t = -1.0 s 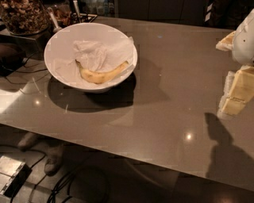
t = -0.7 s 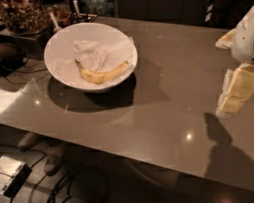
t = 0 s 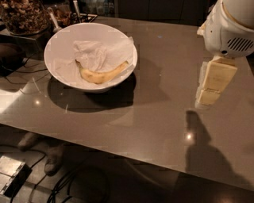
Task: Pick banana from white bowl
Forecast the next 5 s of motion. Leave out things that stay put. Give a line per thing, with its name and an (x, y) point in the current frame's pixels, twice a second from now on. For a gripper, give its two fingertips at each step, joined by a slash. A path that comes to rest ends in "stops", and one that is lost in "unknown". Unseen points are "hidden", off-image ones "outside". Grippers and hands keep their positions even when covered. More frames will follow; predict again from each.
robot gripper: (202, 106)/(198, 33) (192, 102)/(191, 29) (166, 92)/(169, 24) (149, 86)/(152, 22) (143, 87)/(146, 25) (130, 87)/(132, 27) (120, 83)/(123, 27) (112, 76)/(116, 26) (105, 73)/(109, 29) (102, 77)/(105, 39) (101, 82)/(103, 48)

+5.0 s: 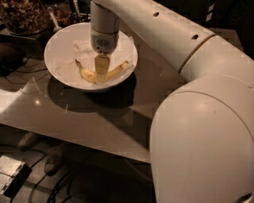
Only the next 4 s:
yellow banana: (101, 75) (101, 75) (101, 75) (100, 74) (100, 71) (100, 68) (102, 65) (104, 65) (110, 66)
robot gripper: (101, 82)/(103, 48) (102, 84)/(104, 59) (102, 83)/(104, 67) (103, 81)/(104, 71) (104, 79)/(105, 68) (105, 76)/(106, 66) (107, 75)/(108, 64) (110, 75)/(111, 63) (116, 78)/(117, 64)

